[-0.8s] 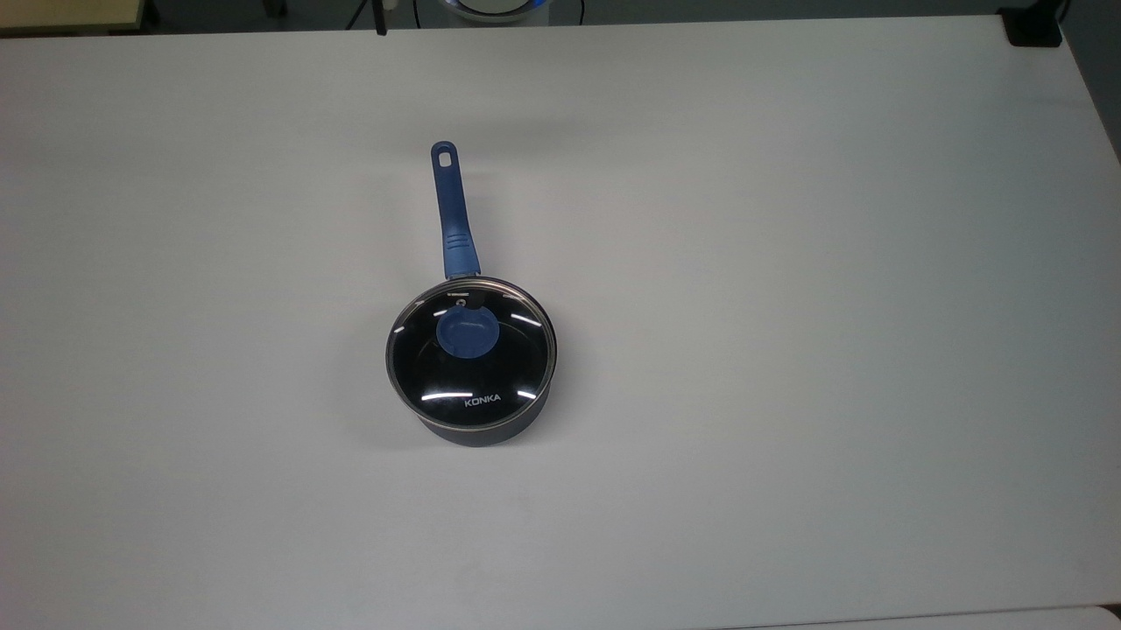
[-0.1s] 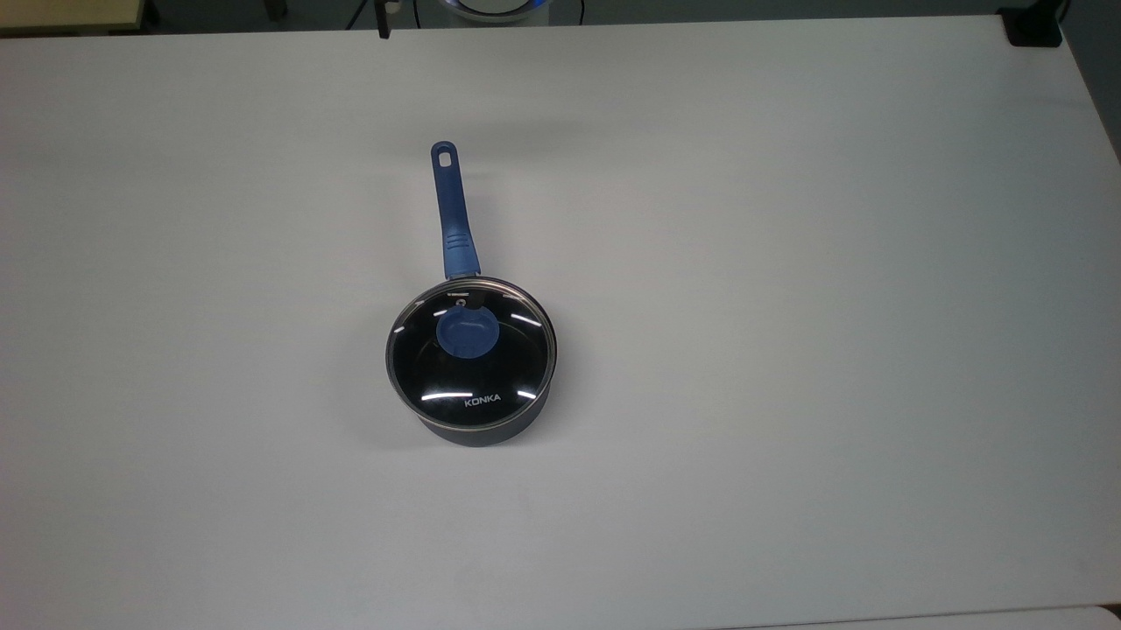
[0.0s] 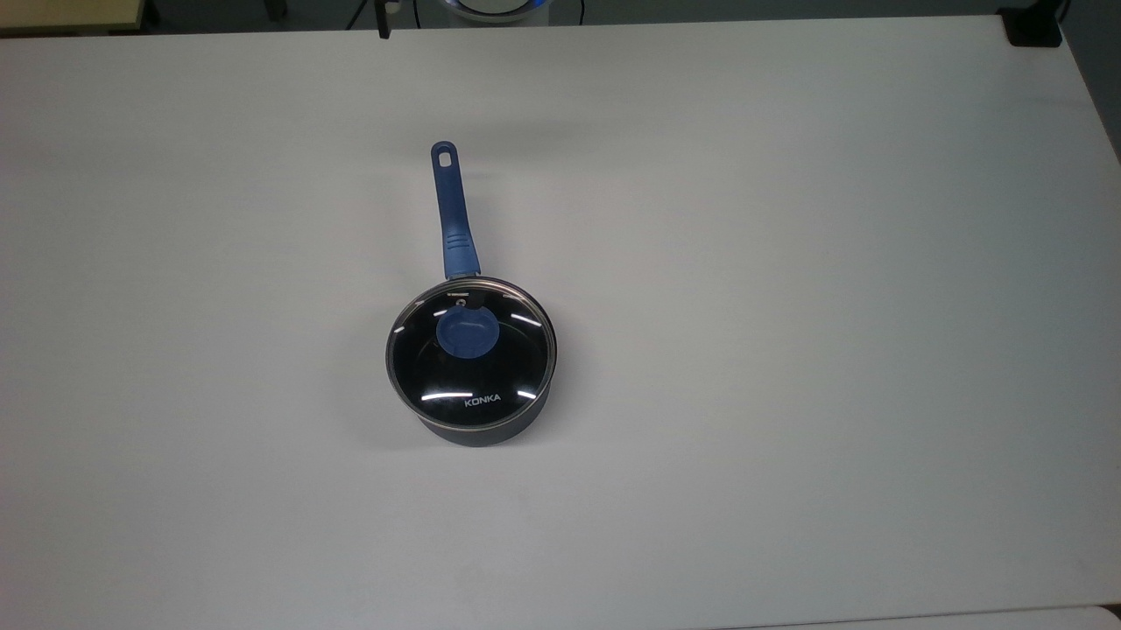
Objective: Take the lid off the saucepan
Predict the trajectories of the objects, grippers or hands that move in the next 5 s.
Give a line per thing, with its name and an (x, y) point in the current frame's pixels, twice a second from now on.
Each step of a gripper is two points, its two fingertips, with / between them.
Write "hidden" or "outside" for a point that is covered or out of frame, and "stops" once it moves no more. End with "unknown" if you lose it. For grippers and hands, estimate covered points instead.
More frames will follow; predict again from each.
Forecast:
glass lid with blue knob: (471, 352) (471, 352) (471, 352) (471, 352) (471, 352) (471, 352) (461, 352) (425, 313) (340, 196) (292, 108) (349, 159)
gripper: (280, 18)/(380, 33) (283, 19)/(383, 33) (297, 62)/(394, 77) (366, 223)/(457, 234) (423, 302)/(507, 318) (428, 320)/(509, 340) (439, 337)/(495, 353) (429, 332)/(481, 348) (298, 159)/(355, 167) (268, 94)/(316, 92) (343, 164)/(388, 162)

